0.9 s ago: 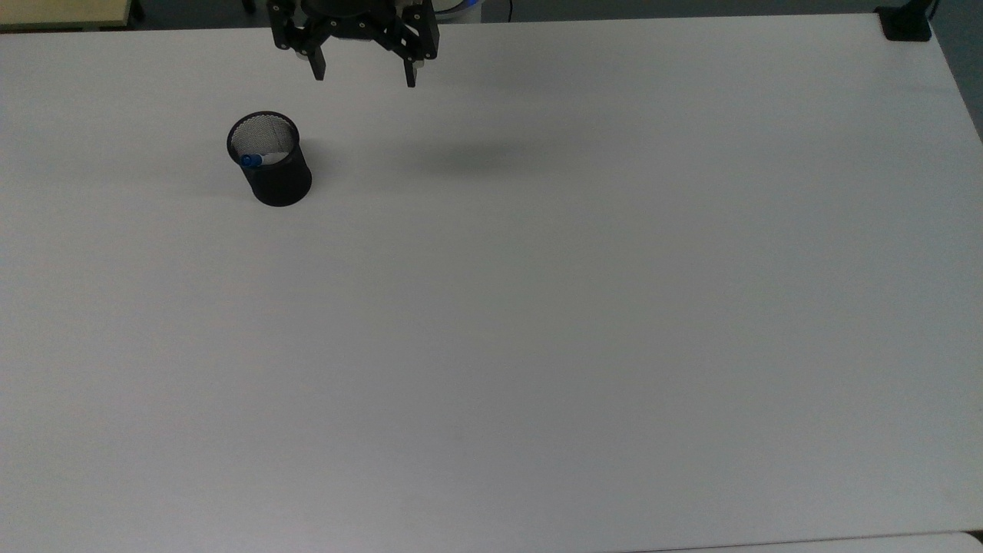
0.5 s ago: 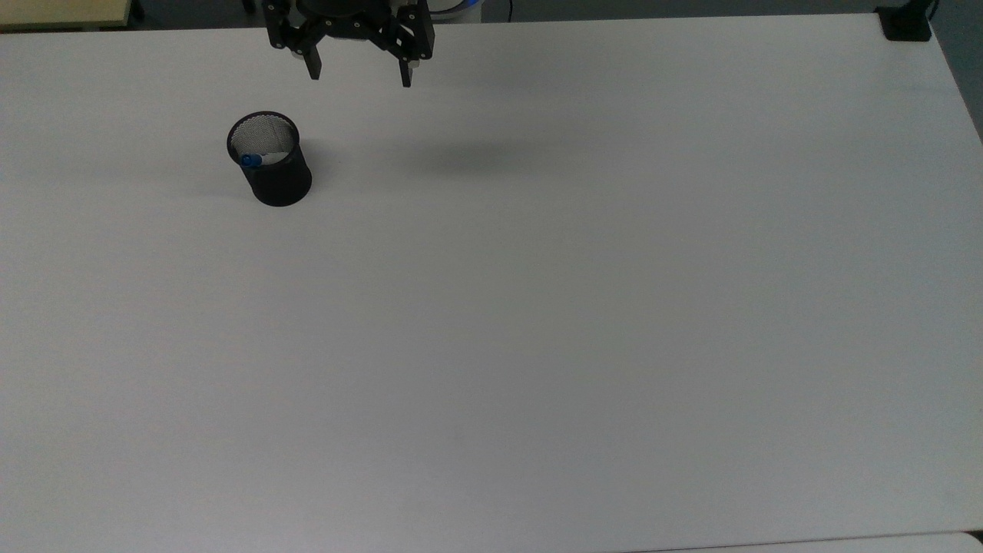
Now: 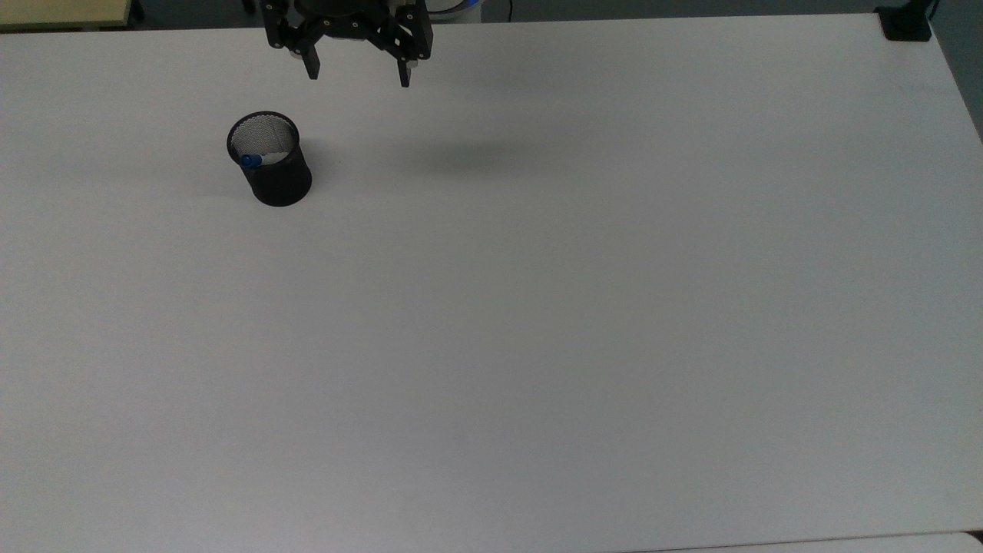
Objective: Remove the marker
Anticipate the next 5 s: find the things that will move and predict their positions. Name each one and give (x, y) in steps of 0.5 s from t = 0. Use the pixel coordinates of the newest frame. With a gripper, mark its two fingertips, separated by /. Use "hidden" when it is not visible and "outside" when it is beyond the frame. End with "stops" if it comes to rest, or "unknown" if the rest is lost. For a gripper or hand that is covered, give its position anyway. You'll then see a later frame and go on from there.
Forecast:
white marker with blue cap: (264, 158) (264, 158) (264, 158) (264, 158) (264, 158) (263, 157) (255, 149) (246, 126) (333, 131) hidden hidden
gripper: (318, 73)/(401, 80) (297, 59)/(381, 67) (214, 51)/(293, 67) (206, 101)/(274, 119) (213, 124)/(269, 132) (229, 166)/(265, 172) (238, 164)/(251, 165) (193, 126)/(208, 128) (342, 114)/(357, 112) (404, 216)/(417, 214) (417, 267)/(430, 265)

